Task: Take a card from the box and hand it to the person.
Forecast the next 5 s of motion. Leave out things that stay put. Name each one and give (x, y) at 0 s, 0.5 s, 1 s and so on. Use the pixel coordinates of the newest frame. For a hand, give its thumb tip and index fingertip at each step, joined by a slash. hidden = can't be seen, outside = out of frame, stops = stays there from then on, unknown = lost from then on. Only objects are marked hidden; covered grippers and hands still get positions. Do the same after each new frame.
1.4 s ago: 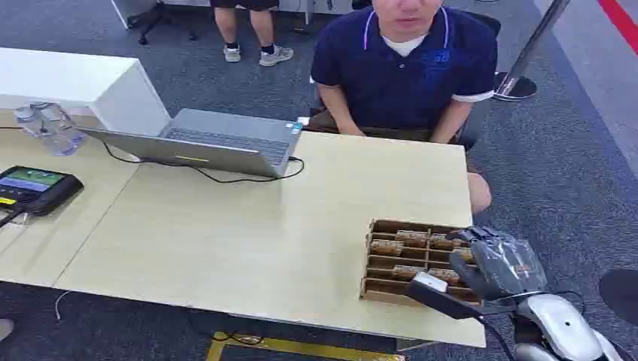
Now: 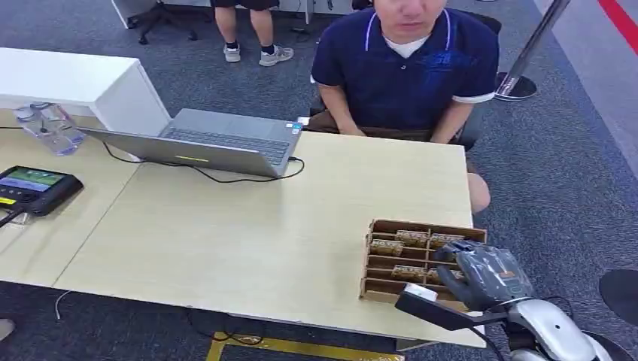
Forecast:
robot hand: (440, 269)/(437, 254) (437, 273)/(432, 260) (435, 276)/(431, 264) (437, 279)/(431, 266) (439, 280)/(432, 267) (440, 279)/(433, 266) (441, 279)/(434, 266) (440, 276)/(435, 265) (440, 278)/(434, 264) (440, 280)/(435, 264) (442, 279)/(438, 267)

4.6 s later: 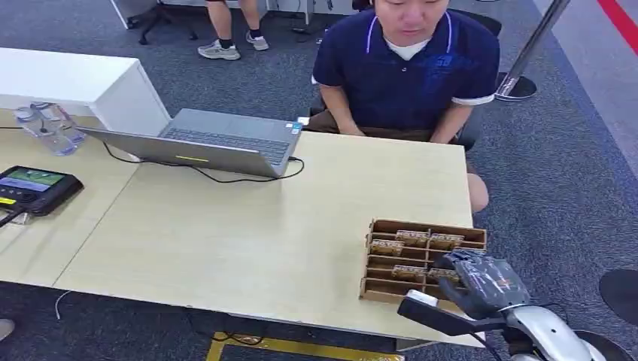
gold hotel card: (445, 277) (448, 277) (449, 276) (460, 256) (474, 229) (498, 209) (472, 205) (391, 195) (378, 180) (385, 137) hidden
cardboard box with dividers: (423, 263) (423, 263) (423, 263) (424, 256) (426, 249) stops
robot hand: (441, 280)/(436, 264) (443, 278)/(439, 268) (443, 278)/(440, 267) (458, 258)/(457, 247) (482, 228)/(485, 215) (517, 205)/(516, 196) (488, 201)/(487, 193) (397, 197)/(396, 185) (370, 202)/(372, 170) (363, 207)/(382, 153) (460, 181)/(464, 160)
human hand on the left: (365, 138)/(359, 145) (365, 138)/(359, 145) (393, 103)/(396, 111) (396, 150)/(385, 164) (411, 188)/(388, 209) (431, 182)/(410, 208) (444, 180)/(433, 207) (387, 187)/(391, 202) (372, 175)/(371, 189) (390, 133)/(381, 143) (388, 194)/(362, 206)
human hand on the right: (429, 145)/(430, 153) (429, 145)/(430, 153) (427, 145)/(428, 153) (407, 137)/(401, 144) (392, 132)/(381, 137) (394, 131)/(382, 137) (397, 131)/(384, 137) (392, 131)/(380, 136) (390, 131)/(377, 136) (388, 128)/(381, 136) (395, 132)/(388, 139)

